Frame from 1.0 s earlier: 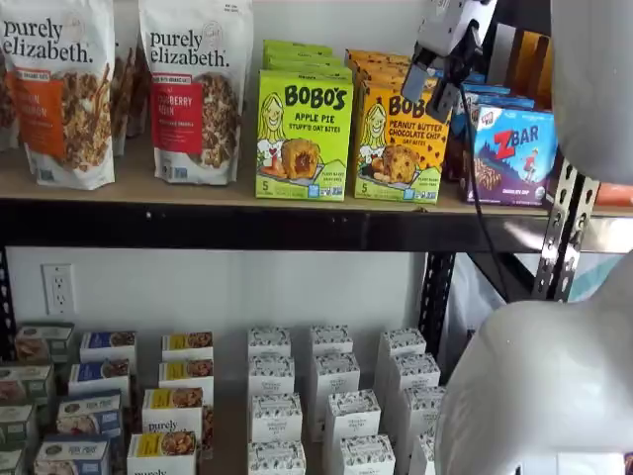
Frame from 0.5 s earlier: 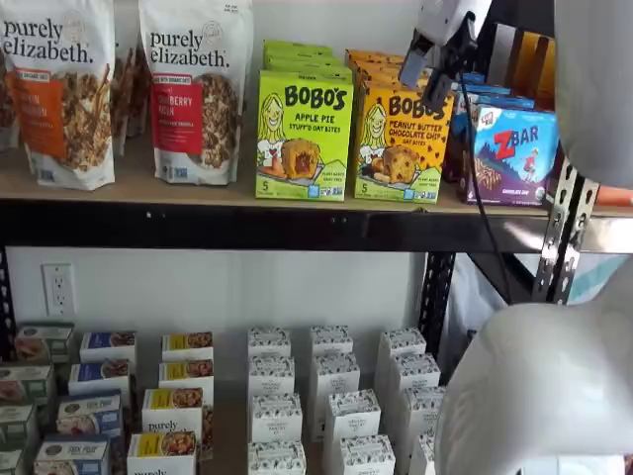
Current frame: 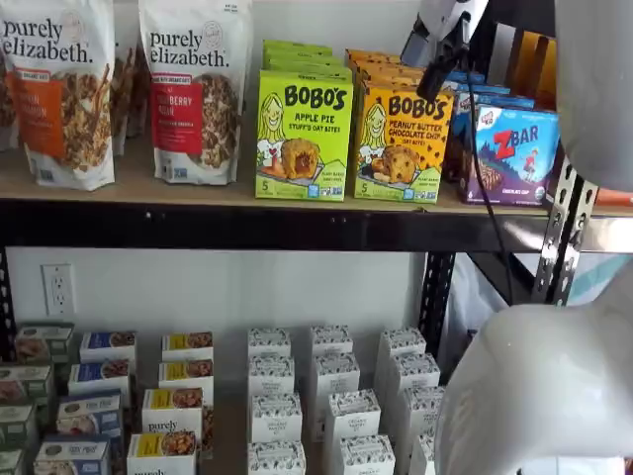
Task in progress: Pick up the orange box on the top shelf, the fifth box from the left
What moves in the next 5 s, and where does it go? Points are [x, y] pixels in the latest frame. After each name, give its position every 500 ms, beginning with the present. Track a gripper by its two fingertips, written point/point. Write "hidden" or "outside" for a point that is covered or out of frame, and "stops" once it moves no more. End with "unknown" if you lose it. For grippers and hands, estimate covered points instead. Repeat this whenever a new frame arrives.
robot gripper: [408, 64]/[424, 97] [413, 66]/[429, 100] [418, 67]/[434, 104] [421, 72]/[438, 109] [424, 80]/[442, 115] [426, 88]/[446, 122] [425, 93]/[445, 126] [422, 93]/[442, 126] [424, 98]/[440, 124] [426, 103]/[438, 122] [428, 108]/[436, 122]

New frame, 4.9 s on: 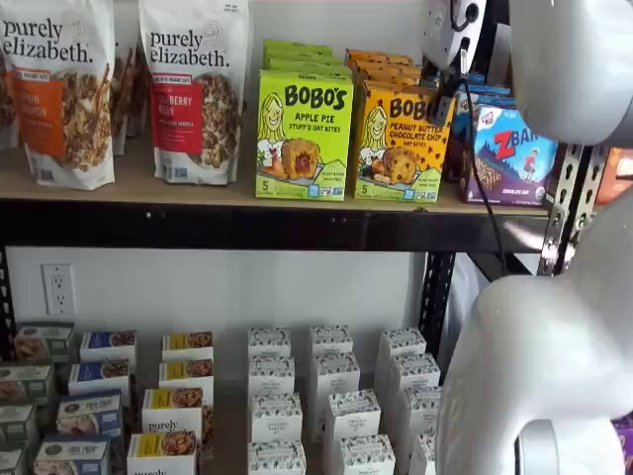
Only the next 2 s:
orange Bobo's peanut butter chocolate chip box: [403, 142] [403, 142] [405, 142] [410, 144] [432, 151]
robot gripper: [428, 108]/[436, 122] [428, 109]/[434, 121] [429, 110]/[435, 122] [437, 110]/[443, 122] [462, 112]/[469, 124]

